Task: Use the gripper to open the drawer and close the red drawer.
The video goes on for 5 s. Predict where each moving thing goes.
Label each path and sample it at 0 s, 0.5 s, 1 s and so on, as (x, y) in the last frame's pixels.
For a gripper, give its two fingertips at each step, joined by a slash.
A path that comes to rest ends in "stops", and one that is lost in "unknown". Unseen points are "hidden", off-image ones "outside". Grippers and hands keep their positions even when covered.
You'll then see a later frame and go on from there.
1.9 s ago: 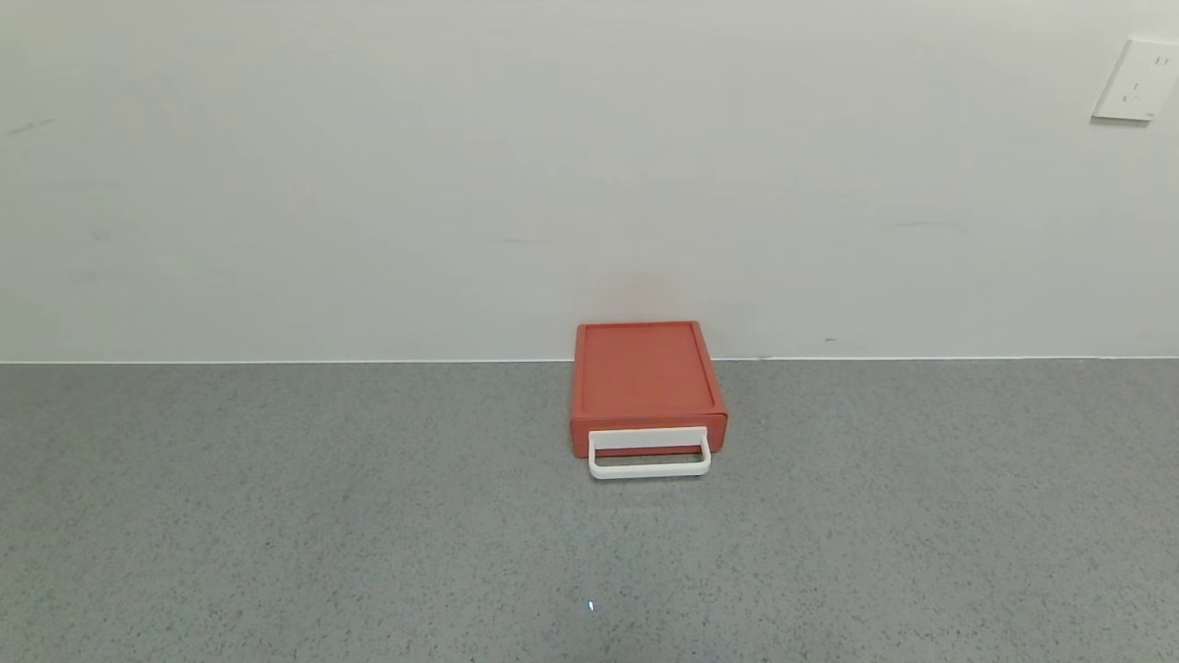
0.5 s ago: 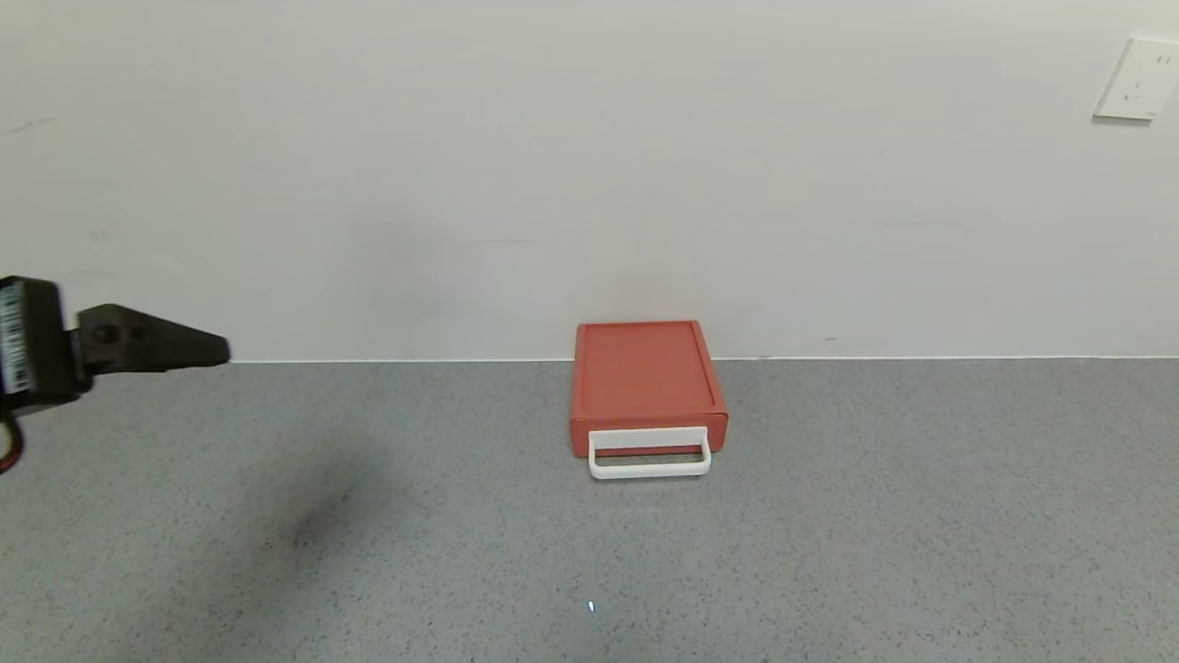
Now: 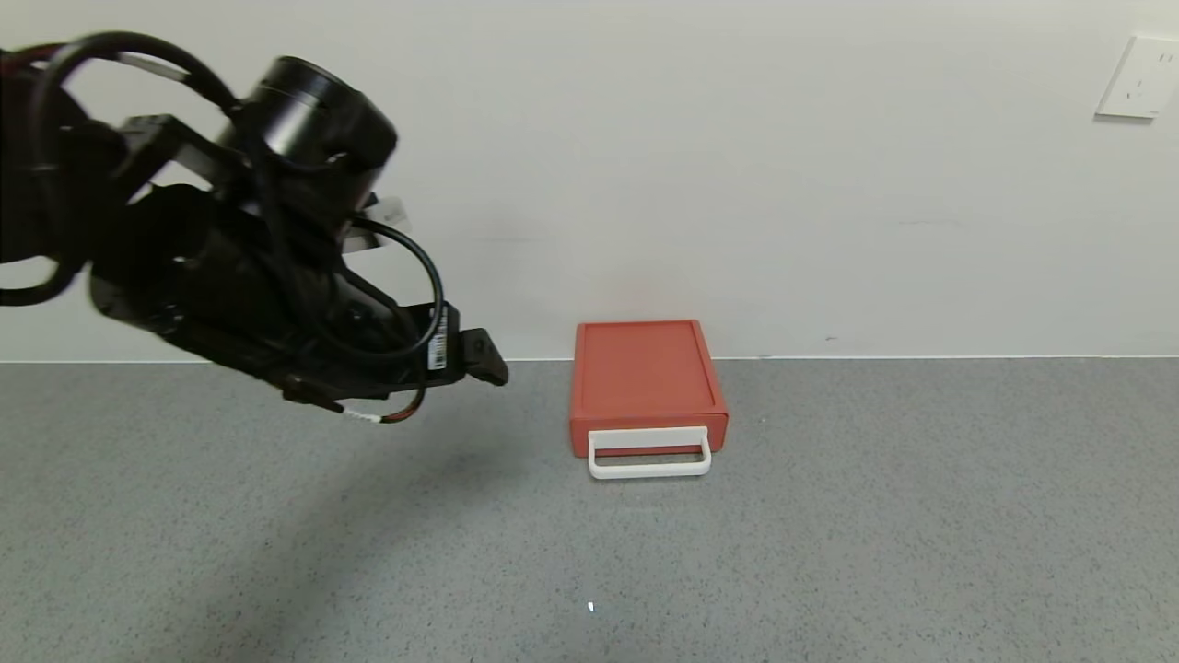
red drawer with white handle: (648, 398) (648, 398) (648, 398) (648, 398) (648, 398) (648, 398) (648, 398) (648, 398) (648, 398) (650, 410) (651, 421)
robot's left gripper: (398, 397)/(509, 383) (536, 427)/(633, 429) (585, 453)/(675, 457) (597, 452)/(682, 454) (605, 451)/(687, 448) (608, 449)/(688, 445) (609, 451)/(688, 450) (610, 452)/(688, 454) (608, 458)/(686, 460) (608, 470)/(688, 472) (608, 487)/(690, 489)

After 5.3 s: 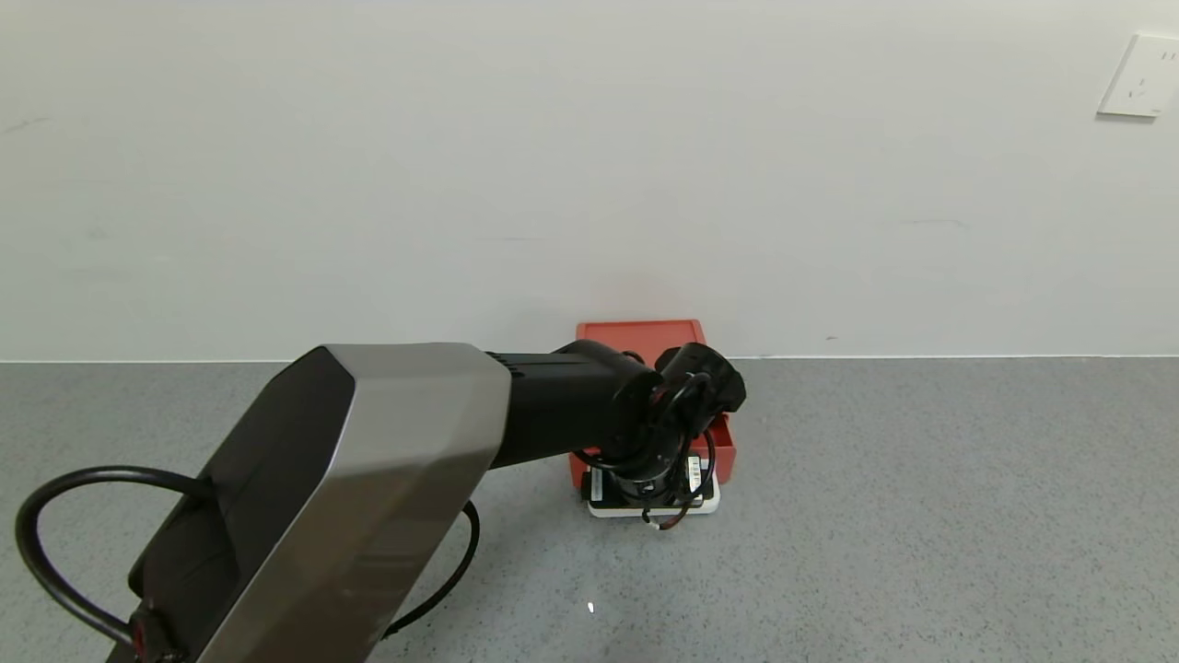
red drawer with white handle: (652, 429) (652, 443) (654, 459) (656, 475) (660, 494) (658, 498) (658, 502) stops
robot's left gripper: (608, 506)/(693, 508) (607, 525)/(696, 523) (608, 550)/(700, 547) (611, 574)/(707, 572) (610, 585)/(708, 583) (607, 595)/(708, 594) (607, 597)/(708, 595) (609, 601)/(710, 598) (608, 612)/(712, 610) (611, 594)/(715, 591) (592, 566)/(700, 557)

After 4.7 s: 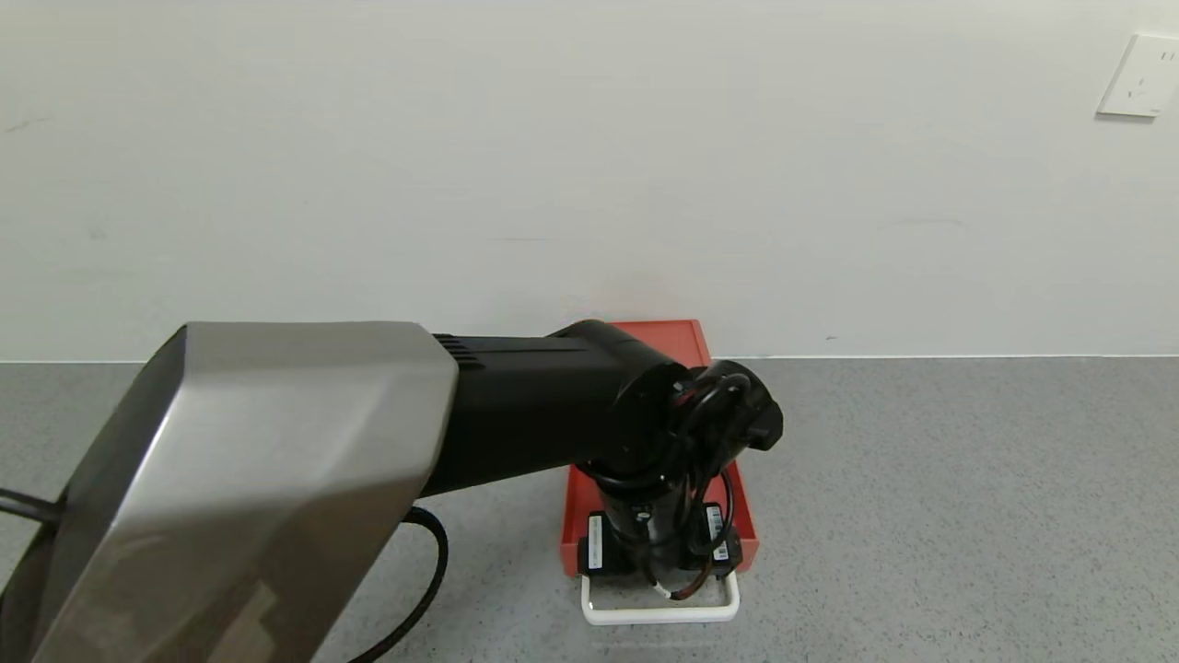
robot's left gripper: (610, 583)/(715, 578) (573, 542)/(685, 534) (473, 492)/(586, 473) (367, 497)/(467, 486) (311, 510)/(401, 517) (311, 512)/(400, 520) (357, 458)/(451, 458) (430, 479)/(545, 462) (499, 543)/(621, 527) (567, 568)/(683, 558) (596, 597)/(706, 593)

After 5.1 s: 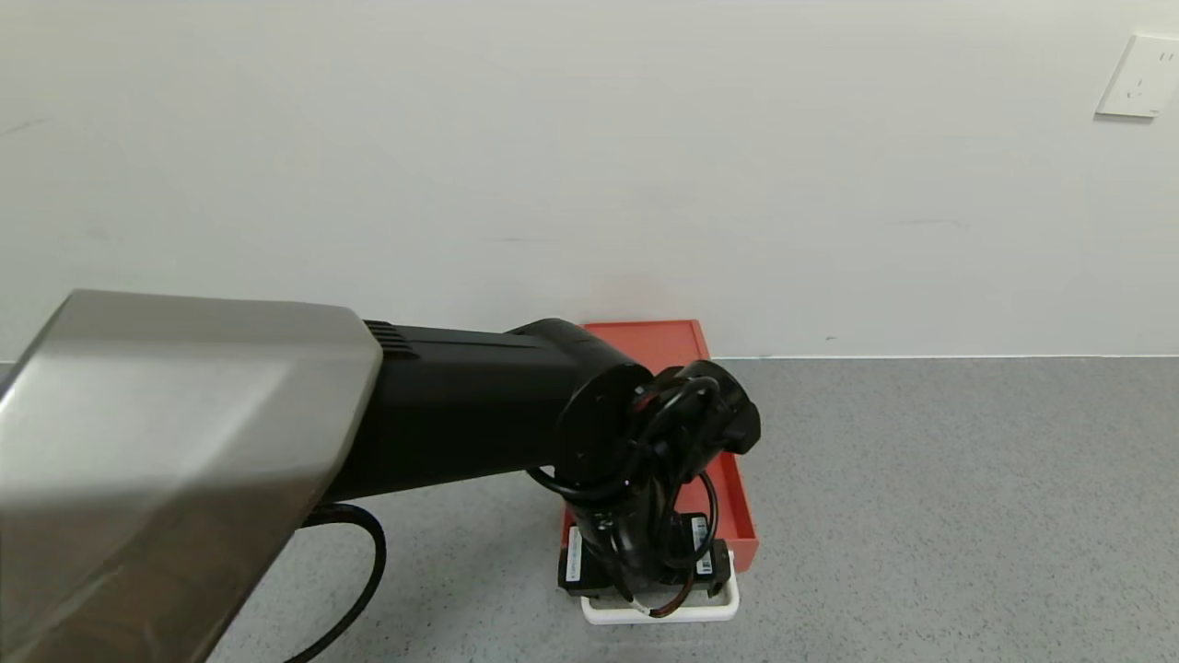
red drawer with white handle: (658, 510) (658, 510) (658, 510) (656, 488) (654, 465) (652, 448) stops
robot's left gripper: (597, 597)/(706, 593) (603, 583)/(707, 578) (600, 573)/(699, 568) (597, 558)/(693, 556) (599, 520)/(690, 519) (596, 496)/(683, 495) (595, 507)/(688, 508) (600, 555)/(701, 547) (604, 574)/(704, 569) (610, 566)/(706, 562) (611, 545)/(702, 544)

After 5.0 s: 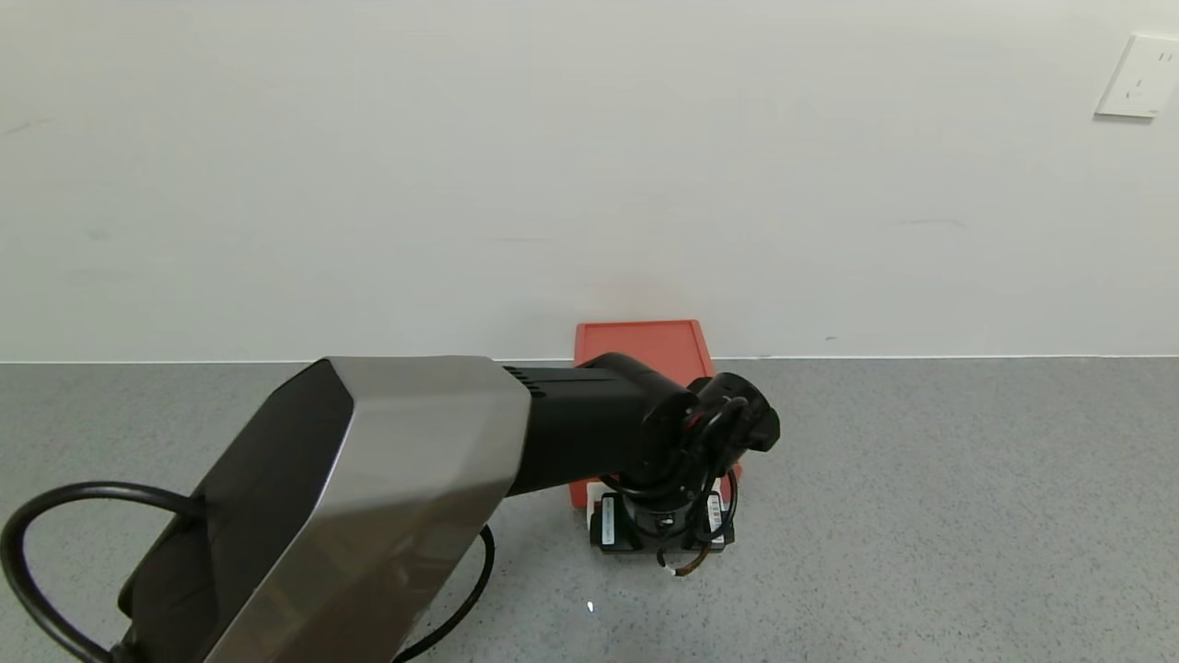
red drawer with white handle: (654, 444) (652, 426) (650, 413) (648, 401) stops
robot's left gripper: (611, 545)/(702, 544) (607, 520)/(694, 522) (609, 499)/(694, 502) (606, 487)/(689, 489) (608, 480)/(690, 483) (606, 478)/(687, 482) (584, 500)/(677, 511) (482, 448)/(602, 459) (202, 489)/(344, 511) outside/(62, 623) outside

